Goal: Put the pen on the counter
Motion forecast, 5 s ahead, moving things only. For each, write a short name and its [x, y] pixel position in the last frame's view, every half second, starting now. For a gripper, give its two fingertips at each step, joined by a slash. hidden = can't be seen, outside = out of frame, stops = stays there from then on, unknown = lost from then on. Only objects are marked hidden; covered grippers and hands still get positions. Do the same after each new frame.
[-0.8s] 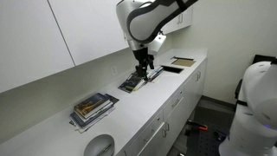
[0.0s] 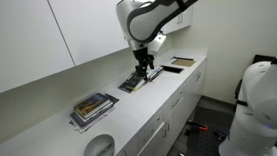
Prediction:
black pen: [104, 150] [104, 150] [104, 150] [104, 150] [104, 150] [104, 150] [104, 150] [95, 152] [89, 142] [108, 119] [121, 116]
gripper: [151, 70]/[146, 80] [143, 95]/[131, 106] [128, 121]/[112, 128] [114, 134]/[99, 135] [106, 147]/[95, 142] outside/[96, 151] [100, 154]/[96, 152] [96, 154]/[95, 153] [91, 142]/[89, 141] [110, 119]/[108, 119] [122, 114]/[121, 115]

